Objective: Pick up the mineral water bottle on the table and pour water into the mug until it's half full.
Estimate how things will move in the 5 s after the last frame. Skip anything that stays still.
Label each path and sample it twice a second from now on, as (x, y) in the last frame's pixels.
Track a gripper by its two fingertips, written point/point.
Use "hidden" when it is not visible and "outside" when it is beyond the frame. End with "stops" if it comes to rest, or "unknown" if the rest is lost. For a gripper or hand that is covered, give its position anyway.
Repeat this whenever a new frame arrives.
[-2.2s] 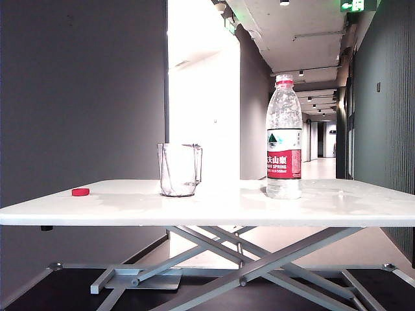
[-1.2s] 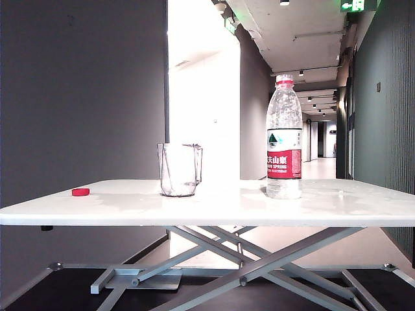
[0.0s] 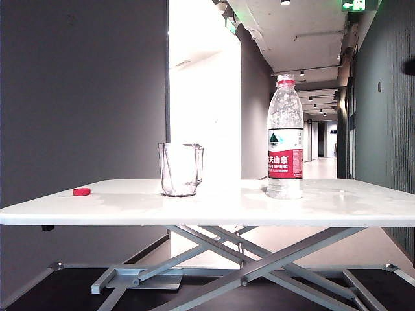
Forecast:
clear water bottle with red label: (284, 139) (284, 139) (284, 139) (284, 139) (284, 139) (284, 139) (285, 139) (286, 137) (279, 133) (252, 137) (237, 135)
robot's right gripper: outside (363, 91)/(405, 93) (304, 117)/(333, 119) (284, 143)/(309, 145) (269, 155)/(293, 157) (267, 152)/(290, 154) (267, 152)/(290, 154) (272, 152)/(283, 153) (265, 144)/(277, 143) (237, 154)/(251, 149) (236, 151)/(247, 139)

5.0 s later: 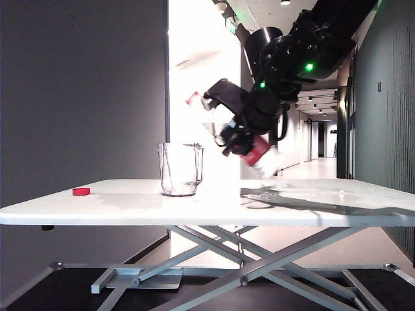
clear water bottle with red label: (235, 134) (249, 137) (252, 136) (253, 131) (252, 127) (252, 127) (251, 126) (246, 122) (244, 116) (249, 129) (247, 136)
robot's right gripper: (234, 151)/(244, 140) (249, 155)/(255, 140) (259, 153)/(261, 136) (262, 144)/(261, 127) (262, 139)/(260, 122) (262, 139)/(260, 122) (260, 139)/(259, 122) (248, 139)/(254, 124) (232, 130)/(247, 126) (231, 147)/(245, 148) (230, 151)/(248, 151)

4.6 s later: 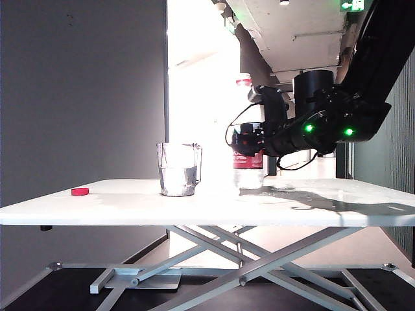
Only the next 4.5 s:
robot's right gripper: (232, 146)/(245, 147) (224, 149)/(253, 149) (223, 149)/(250, 149) (242, 134)/(270, 133) (281, 108)/(312, 110) (359, 74)/(359, 74) outside outside outside outside

